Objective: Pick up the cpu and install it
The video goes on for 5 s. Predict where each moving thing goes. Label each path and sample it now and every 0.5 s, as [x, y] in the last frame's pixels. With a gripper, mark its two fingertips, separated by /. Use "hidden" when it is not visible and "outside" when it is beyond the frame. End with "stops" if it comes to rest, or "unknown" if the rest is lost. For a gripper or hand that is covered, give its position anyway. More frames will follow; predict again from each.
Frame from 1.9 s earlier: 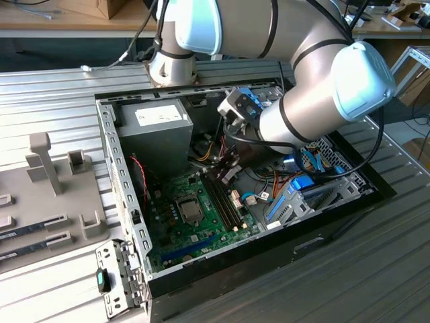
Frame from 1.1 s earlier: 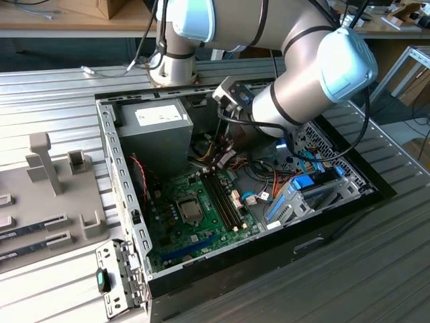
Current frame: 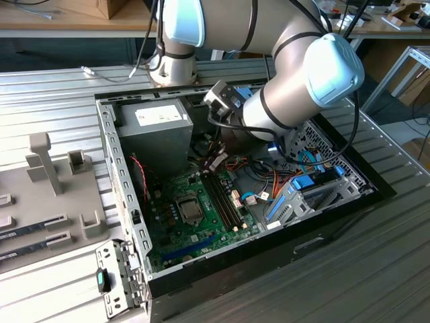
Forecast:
gripper: [201, 164]/[201, 164] [198, 164]/[197, 165] [194, 164]/[194, 164] [191, 166]/[191, 166] [191, 169]/[191, 169] [192, 171]/[192, 171] [193, 170]/[192, 170] [195, 178]/[195, 178] [198, 182]/[198, 183] [201, 182]/[201, 182] [202, 185]/[202, 186]

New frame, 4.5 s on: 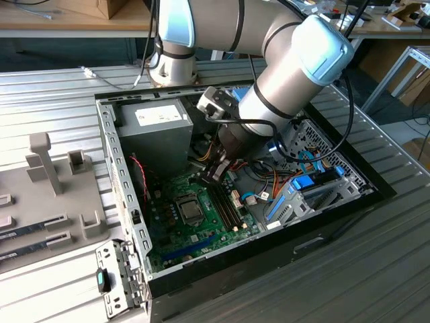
gripper: [201, 182]/[201, 182] [202, 185]/[202, 186] [204, 189]/[204, 189] [208, 189]/[208, 189] [216, 188]/[216, 188] [218, 187]/[218, 188] [217, 186]/[217, 186] [210, 184]/[210, 184] [204, 186]/[204, 186] [200, 186]/[200, 187] [200, 187]/[200, 187]

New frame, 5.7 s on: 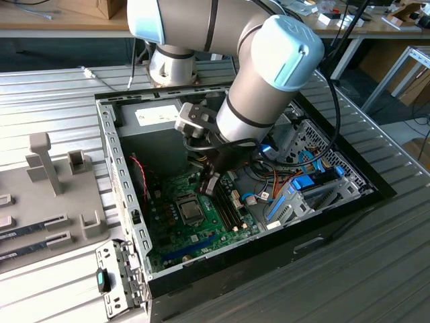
gripper: [201, 191]/[201, 191] [201, 194]/[201, 194] [201, 197]/[201, 197] [202, 196]/[201, 197] [202, 194]/[202, 195] [203, 194]/[203, 194] [203, 195]/[203, 195] [205, 209]/[205, 209] [206, 210]/[206, 210] [207, 212]/[207, 212] [208, 213]/[208, 213]

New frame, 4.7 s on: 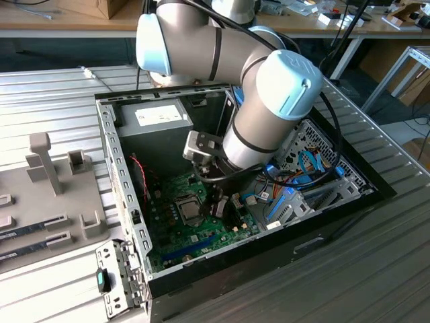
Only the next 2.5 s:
gripper: [208, 213]/[208, 213] [209, 213]/[209, 214] [211, 213]/[211, 214] [210, 211]/[210, 211] [212, 203]/[212, 204] [215, 196]/[215, 197]

